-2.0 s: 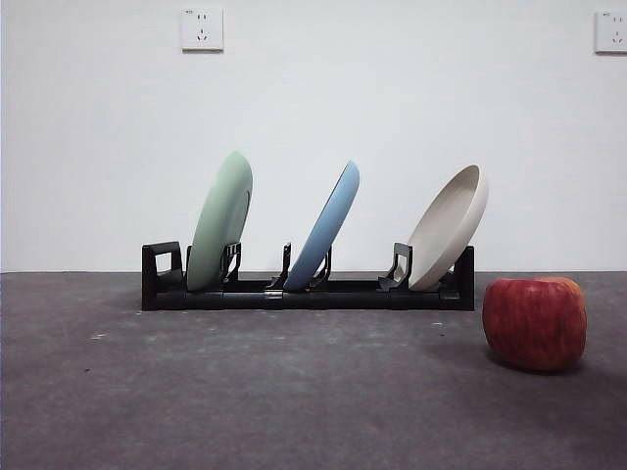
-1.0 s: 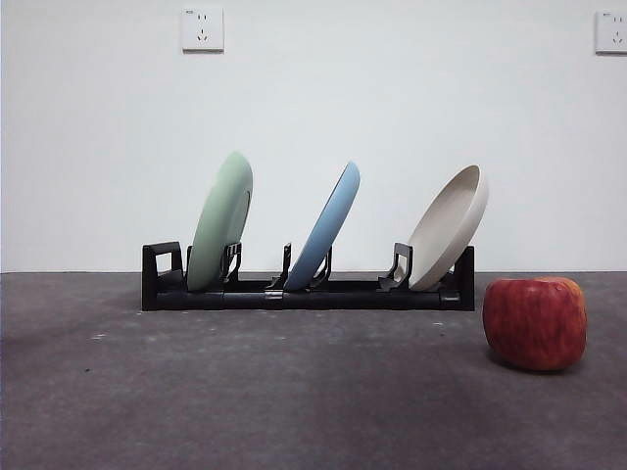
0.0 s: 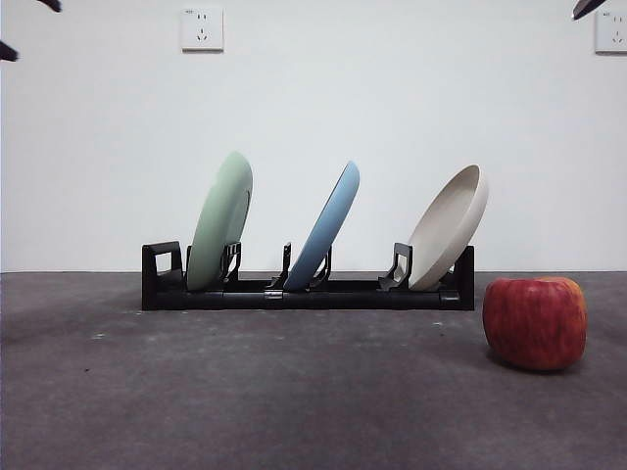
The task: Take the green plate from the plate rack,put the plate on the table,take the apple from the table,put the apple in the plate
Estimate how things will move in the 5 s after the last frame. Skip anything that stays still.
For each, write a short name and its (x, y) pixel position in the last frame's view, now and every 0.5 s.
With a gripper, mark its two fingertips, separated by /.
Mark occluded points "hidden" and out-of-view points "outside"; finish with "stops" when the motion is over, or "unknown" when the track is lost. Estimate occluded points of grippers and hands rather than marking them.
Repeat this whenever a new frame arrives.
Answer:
green plate: (219, 221) (219, 221) (219, 221) (219, 221) (219, 221) (224, 182) (175, 9) (137, 12) (215, 213) (276, 332) (293, 355)
left gripper: (18, 57)/(60, 10) (109, 53)/(144, 16) (180, 88)/(212, 61) (214, 154)/(247, 134) (222, 167)/(247, 164) (231, 128)/(249, 133) outside outside (296, 257)/(307, 275) (342, 327)/(369, 353) (306, 126)/(360, 129)
right gripper: (573, 18)/(625, 64) (573, 18)/(625, 64) (573, 19)/(625, 65) (573, 19)/(625, 65) (574, 20)/(625, 66) (574, 20)/(625, 66) (574, 20)/(625, 66) (574, 20)/(625, 66) (574, 20)/(625, 66) (574, 20)/(625, 66) (541, 44)/(620, 94)

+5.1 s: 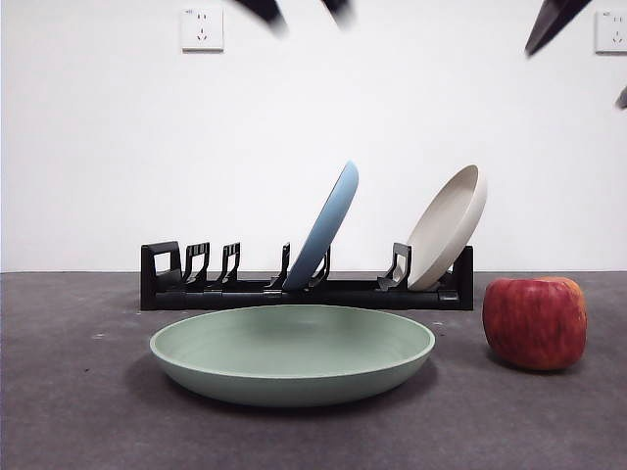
red apple: (534, 324) (536, 324) (512, 289) (367, 184) (294, 292) (294, 319) stops
right gripper: (528, 54)/(617, 106) (479, 271)/(569, 266) (471, 315)/(557, 301) (321, 204)/(407, 201) (248, 324)/(337, 301) (247, 351)/(341, 329) (258, 255)/(356, 252) (290, 44)/(384, 75) outside (554, 33)/(625, 59) (552, 31)/(625, 57)

